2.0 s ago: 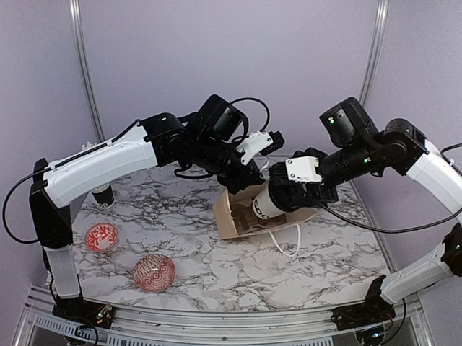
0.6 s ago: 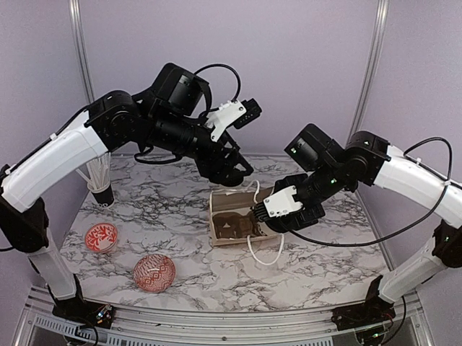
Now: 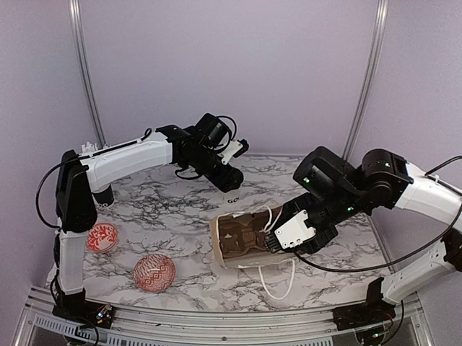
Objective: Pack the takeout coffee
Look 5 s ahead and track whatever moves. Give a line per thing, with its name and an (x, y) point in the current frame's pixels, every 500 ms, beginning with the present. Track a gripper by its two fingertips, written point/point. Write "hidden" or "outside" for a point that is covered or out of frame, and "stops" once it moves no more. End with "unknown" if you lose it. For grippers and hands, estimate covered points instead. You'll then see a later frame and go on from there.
brown paper bag: (260, 238) (263, 240) (263, 241) (263, 247) (266, 249) (267, 249) (267, 246) (263, 239) (259, 247) (255, 244) (258, 242)
white coffee cup with black lid: hidden (287, 229) (283, 233) (279, 239) hidden hidden hidden hidden hidden hidden hidden
brown cardboard cup carrier: (249, 237) (258, 239) (258, 240) (260, 245) (261, 248) (263, 248) (262, 249) (260, 253) (256, 262) hidden hidden
robot's left gripper: (224, 175)/(238, 187) (238, 194)/(250, 204) (237, 211)/(247, 220) (236, 211)/(247, 221) (239, 214)/(250, 223) (242, 216)/(252, 225) (243, 217)/(253, 226) (237, 213)/(247, 222) (226, 196)/(237, 206) (210, 187)/(222, 197) (205, 185)/(218, 196)
robot's right gripper: (296, 245)/(283, 219) (304, 244)/(293, 217) (293, 241)/(284, 214) (295, 252)/(286, 228) (289, 250)/(280, 226) (286, 252)/(278, 228) (284, 249)/(276, 225) (277, 246)/(269, 222) (276, 253)/(266, 231) (271, 253)/(261, 232) (280, 255)/(266, 227)

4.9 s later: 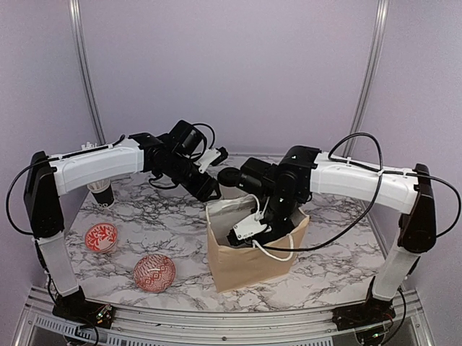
brown paper bag: (255, 244) (268, 236) (298, 210) (306, 215) (306, 215) (307, 213) (312, 205) (314, 196) (319, 190) (322, 185) (322, 185)
white coffee cup with black lid: (230, 186) (230, 186) (230, 186) (230, 186) (230, 186) (229, 185) (220, 178) (223, 228) (228, 243) (232, 247) (229, 252)
brown cardboard cup carrier: hidden (263, 254) hidden hidden hidden hidden hidden (310, 208) hidden hidden hidden
robot's left gripper: (206, 186)/(219, 197) (204, 183)/(217, 195) (208, 159)/(225, 171) (218, 163)/(236, 174) (220, 170)/(237, 181) (223, 172)/(238, 181) (211, 160)/(227, 169) (218, 210)/(231, 228) (225, 221)/(237, 240) (225, 226)/(237, 244) (221, 231)/(234, 252)
robot's right gripper: (274, 252)/(263, 228) (288, 251)/(272, 220) (306, 228)/(298, 199) (306, 226)/(297, 198) (308, 222)/(299, 192) (309, 210)/(300, 178) (312, 191)/(305, 156) (318, 181)/(314, 148) (312, 183)/(307, 153) (307, 163)/(304, 143) (308, 168)/(304, 150)

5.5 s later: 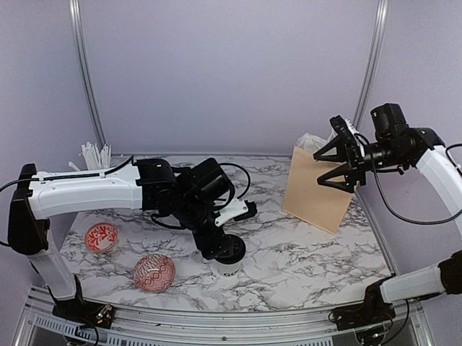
brown paper bag: (322, 185) (322, 185) (322, 185) (322, 185) (322, 185) (322, 185) (322, 185) (322, 185) (318, 187) (303, 195) (293, 209)
white coffee cup with black lid: hidden hidden hidden hidden hidden hidden hidden hidden hidden (313, 212) (305, 225)
white coffee cup with black lid: (228, 256) (228, 256) (228, 256) (228, 255) (226, 252) (225, 256) (226, 258) (225, 260) (222, 250) (218, 211) (232, 201)
brown cardboard cup carrier: hidden hidden hidden hidden hidden hidden hidden hidden hidden (303, 211) (292, 222)
robot's left gripper: (220, 232)/(230, 256) (224, 233)/(230, 258) (228, 236)/(232, 259) (226, 235)/(231, 258) (222, 225)/(228, 249) (221, 232)/(226, 256) (221, 235)/(226, 259) (221, 237)/(226, 261) (219, 234)/(224, 258) (199, 175)/(210, 203) (193, 138)/(207, 167)
robot's right gripper: (318, 180)/(315, 157) (320, 191)/(317, 167) (320, 195)/(316, 170) (326, 161)/(329, 136) (338, 143)/(353, 129) (336, 148)/(350, 135) (331, 154)/(341, 144) (333, 147)/(334, 145) (331, 147)/(331, 147) (303, 163)/(303, 163) (288, 190)/(288, 190)

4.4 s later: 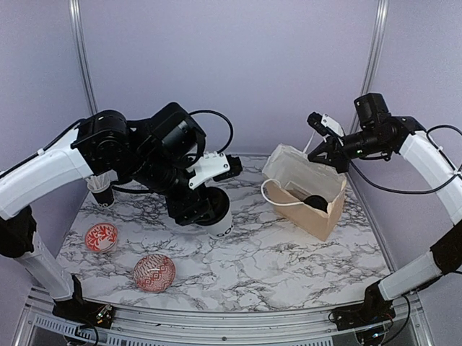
brown paper bag: (305, 192) (296, 206) (286, 220) (286, 223) (289, 220) (290, 215) (289, 233) (286, 241) (285, 259) (277, 270) (261, 266)
white coffee cup with black lid: (315, 209) (307, 223) (299, 236) (298, 239) (300, 235) (302, 228) (302, 242) (299, 247) (298, 260) (294, 268) (288, 272)
white coffee cup with black lid: (215, 213) (229, 203) (244, 193) (252, 197) (257, 202) (258, 200) (259, 222) (259, 238) (266, 260) hidden hidden
brown cardboard cup carrier: (305, 208) (295, 219) (284, 230) (284, 234) (286, 233) (288, 229) hidden (283, 249) hidden hidden hidden
robot's left gripper: (204, 191)/(213, 218) (190, 137)/(203, 166) (218, 156)/(228, 187) (245, 182)/(252, 213) (245, 178)/(253, 209) (245, 177)/(254, 208) (252, 193)/(256, 228) (253, 207)/(255, 241) (253, 234)/(252, 268) (245, 246)/(245, 279) (239, 246)/(239, 277)
robot's right gripper: (309, 159)/(309, 159) (289, 187)/(289, 187) (292, 201)/(292, 200) (298, 202)/(294, 193) (301, 198)/(300, 182) (300, 186)/(300, 185) (293, 194)/(293, 194) (293, 200)/(290, 191) (304, 165)/(301, 147) (270, 192)/(275, 182) (260, 225)/(264, 217)

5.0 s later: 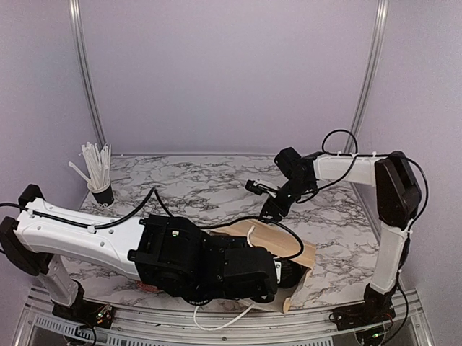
brown paper bag: (261, 265) (263, 274) (264, 277) (265, 281) (263, 283) (260, 286) (259, 287) (262, 268) (265, 262) (262, 259) (258, 254)
white coffee cup with black lid: (288, 272) (287, 276) (287, 279) (286, 283) (284, 285) (282, 287) (279, 291) (282, 280) (282, 276) (278, 274) hidden
robot's left gripper: (239, 246)/(239, 278) (242, 250)/(239, 280) (247, 251)/(243, 281) (246, 254)/(241, 283) (246, 259)/(239, 286) (246, 258)/(239, 285) (240, 266)/(235, 295) (243, 257)/(242, 285) (248, 255)/(250, 281) (247, 252)/(251, 283) (252, 224)/(259, 260)
robot's right gripper: (260, 223)/(264, 215) (256, 237)/(259, 231) (252, 243)/(254, 237) (250, 244)/(251, 238) (247, 246)/(249, 240) (246, 247)/(247, 241) (243, 262)/(243, 255) (262, 194)/(263, 186) (272, 207)/(272, 197) (277, 203)/(277, 192) (282, 199)/(283, 187)

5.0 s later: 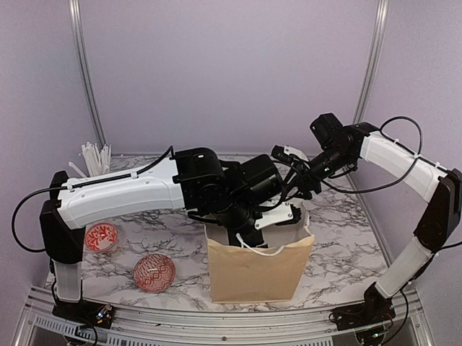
brown paper bag: (258, 254) (259, 243) (259, 239) stops
white wrapped straw: (87, 180) hidden hidden hidden (87, 180) (87, 180) (87, 180) (87, 180) (87, 180) (87, 180) (84, 168)
robot's left gripper: (252, 220)/(260, 256) (254, 195)/(265, 230) (261, 161)/(278, 196) (220, 155)/(241, 184) (94, 133)/(123, 139) (62, 173)/(80, 168) (61, 170)/(75, 163) (62, 162)/(74, 156) (66, 162)/(73, 159) (68, 161)/(71, 159) (67, 155)/(67, 155)
robot's right gripper: (282, 198)/(284, 187) (291, 191)/(293, 179) (296, 191)/(299, 178) (301, 189)/(306, 175) (325, 179)/(337, 165) (326, 184)/(335, 174) stops

